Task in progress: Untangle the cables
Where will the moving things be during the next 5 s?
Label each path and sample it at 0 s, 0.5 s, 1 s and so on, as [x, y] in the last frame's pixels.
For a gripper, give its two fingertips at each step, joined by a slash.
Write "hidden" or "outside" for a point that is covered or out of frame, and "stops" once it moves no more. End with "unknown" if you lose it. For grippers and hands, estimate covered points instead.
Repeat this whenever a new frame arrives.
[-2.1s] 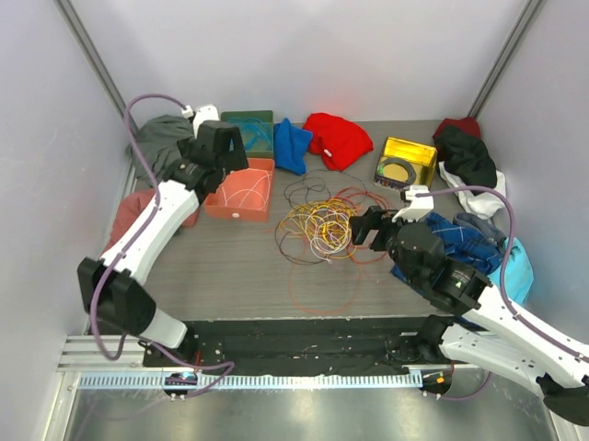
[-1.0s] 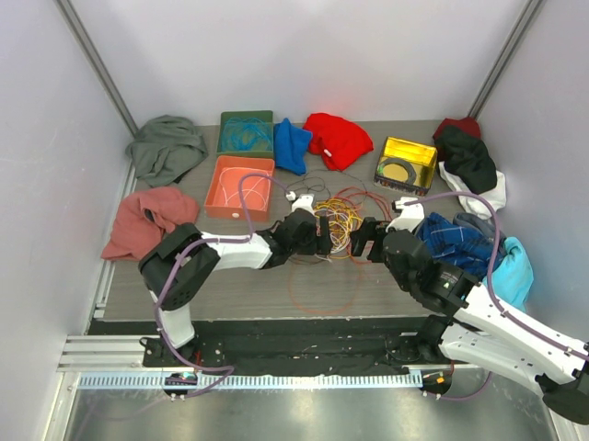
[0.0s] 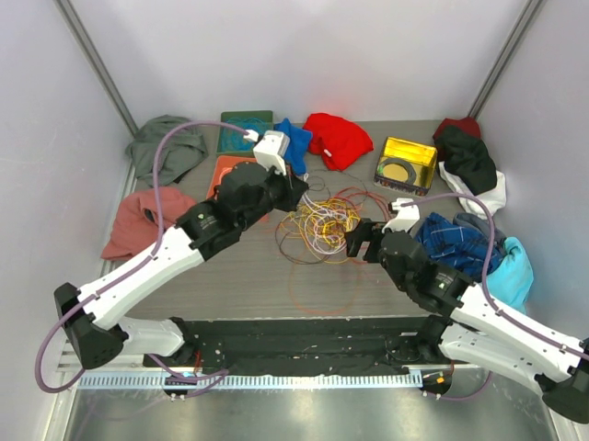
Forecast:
thin white cable: [321, 219] [279, 200] [239, 182] [242, 189] stops
thick white cable: [328, 232] [328, 232] [328, 232] [328, 232] [328, 232] [328, 232] [328, 232] [326, 229] [314, 212] [298, 181] [300, 186]
robot's left gripper: [306, 184]/[306, 184] [270, 147]/[271, 147] [215, 139]/[216, 139] [227, 163]/[228, 163] [212, 155]/[246, 149] [290, 222]/[318, 216] [310, 227]/[327, 224] [321, 232]/[324, 231] [307, 196]/[308, 196] [296, 151]/[296, 151] [306, 161]/[306, 161]
robot's right gripper: [347, 233]/[375, 234] [345, 228]/[372, 226] [350, 229]/[377, 228] [355, 229]/[382, 228] [354, 231]/[382, 230] [352, 231]/[381, 231] [353, 234]/[381, 234] [353, 235]/[380, 235] [352, 233]/[380, 233] [335, 222]/[361, 219] [315, 209]/[341, 202]

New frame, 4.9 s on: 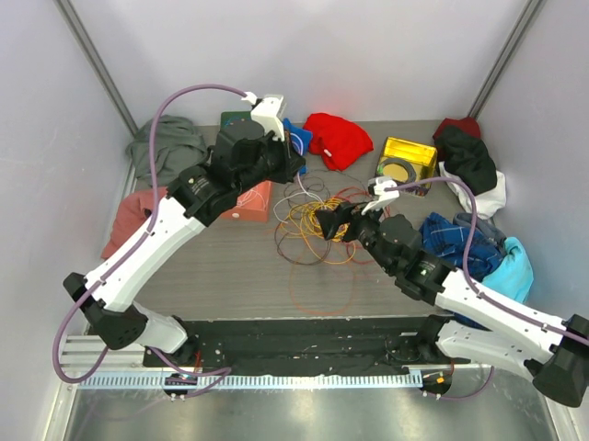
thick white cable: [300, 186] [302, 187] [317, 195] [342, 175] [343, 160] [336, 156] [323, 149] [278, 134] [252, 125] [256, 128] [263, 140]
robot's left gripper: [304, 160]/[305, 160] [310, 166]/[310, 166] [286, 188]/[319, 194] [255, 201]/[290, 202] [293, 201]/[319, 214] [318, 197]/[340, 216] [321, 199]/[321, 199] [275, 110]/[275, 110] [235, 88]/[235, 88] [246, 78]/[247, 78] [257, 92]/[258, 92]
robot's right gripper: [317, 211]/[343, 204] [317, 198]/[328, 196] [344, 176]/[345, 176] [363, 168]/[363, 168] [366, 140]/[367, 140] [352, 145]/[353, 145] [369, 152]/[372, 152] [349, 187]/[377, 184] [349, 201]/[377, 199] [318, 214]/[345, 210] [307, 212]/[336, 208]

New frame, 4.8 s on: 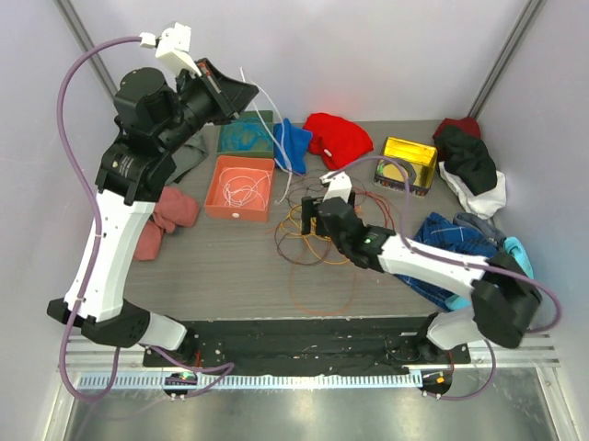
thick white cable: [271, 135] [246, 149] [233, 137] [231, 143] [236, 161] [237, 180] [242, 186] [249, 188] stops
robot's left gripper: [256, 87]/[257, 87] [256, 97]/[256, 97] [241, 94]/[242, 94] [225, 69]/[226, 69] [243, 111]/[244, 111] [240, 131]/[241, 131] [250, 164]/[250, 164] [222, 161]/[254, 154] [267, 180]/[292, 179] [272, 193]/[301, 203] [271, 195]/[290, 203]
robot's right gripper: [304, 215]/[333, 210] [332, 195]/[343, 196] [363, 215]/[363, 215] [378, 225]/[378, 225] [371, 241]/[371, 241] stops

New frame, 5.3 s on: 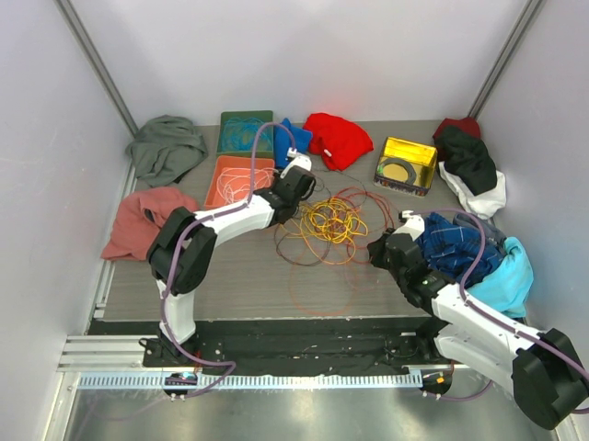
thick white cable: [251, 186] [244, 183] [240, 180] [243, 185] stops
robot's left gripper: [273, 194]/[277, 195] [254, 182]/[254, 182] [231, 187]/[231, 186] [209, 183]/[236, 169] [233, 176]/[266, 168] [253, 209]/[286, 207] [264, 214]/[296, 213] [267, 216]/[299, 213] [263, 237]/[294, 234] [261, 243]/[292, 239] [264, 245]/[294, 241]
robot's right gripper: [371, 246]/[371, 246] [371, 245]/[371, 245] [371, 244]/[371, 244] [371, 245]/[371, 245] [350, 239]/[366, 242] [330, 206]/[358, 205] [356, 220]/[382, 221] [358, 224]/[384, 226] [340, 223]/[354, 225] [338, 231]/[349, 233] [346, 236]/[356, 239]

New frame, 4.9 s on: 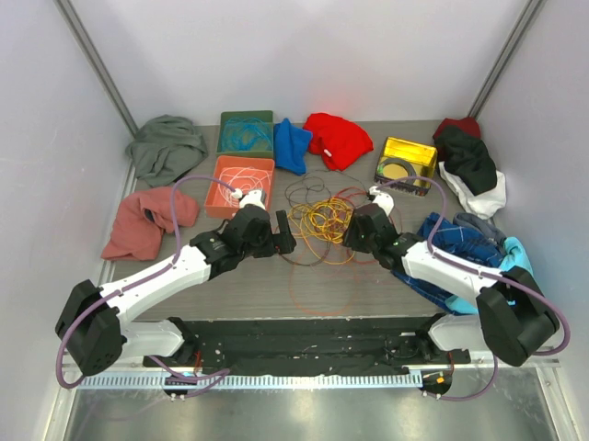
yellow cable: [324, 224] [324, 224] [324, 224] [327, 221] [334, 213] [336, 208] [337, 203] [333, 198] [322, 192] [301, 186] [311, 192]
robot's left gripper: [264, 245]/[294, 241] [267, 251]/[297, 247] [269, 251]/[298, 247] [269, 252]/[298, 247] [263, 240]/[292, 235] [272, 215]/[301, 214] [312, 207]/[338, 219] [342, 194]/[358, 202] [345, 126]/[345, 126] [325, 62]/[325, 63] [339, 74]/[339, 74]
robot's right gripper: [345, 236]/[355, 238] [355, 254]/[364, 256] [353, 253]/[362, 255] [356, 251]/[356, 251] [382, 168]/[382, 168] [375, 153]/[375, 153] [372, 137]/[372, 137] [379, 133]/[379, 133] [403, 161]/[423, 165] [371, 191]/[393, 194] [333, 196]/[351, 194]

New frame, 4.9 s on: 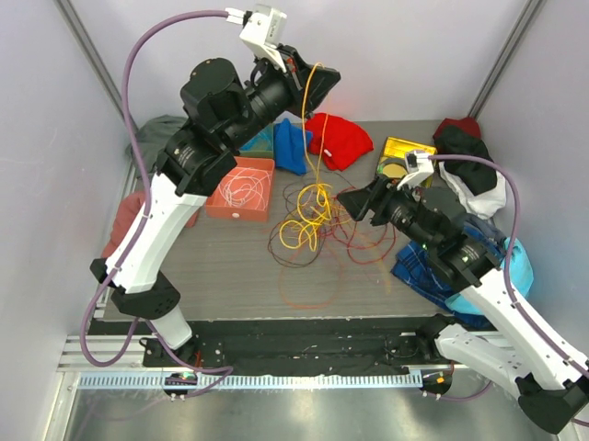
yellow cable: [312, 195] [310, 188] [311, 198] [323, 202] [314, 206] [321, 210] [330, 218] [335, 221] [339, 222] stops
robot's left gripper: [338, 73]/[339, 73] [343, 78]/[343, 78] [346, 90]/[347, 90] [310, 61]/[311, 61] [287, 32]/[288, 32] [335, 74]/[336, 75] [349, 130]/[349, 130] [359, 140]/[359, 140] [355, 151]/[356, 151] [358, 154]/[358, 154] [377, 143]/[378, 143]
robot's right gripper: [339, 195]/[358, 194] [321, 204]/[336, 203] [330, 198]/[330, 198] [360, 240]/[360, 240] [357, 237]/[374, 243] [352, 200]/[370, 199] [348, 200]/[363, 196] [317, 195]/[331, 190] [342, 183]/[343, 183] [372, 193]/[372, 193] [352, 200]/[359, 199]

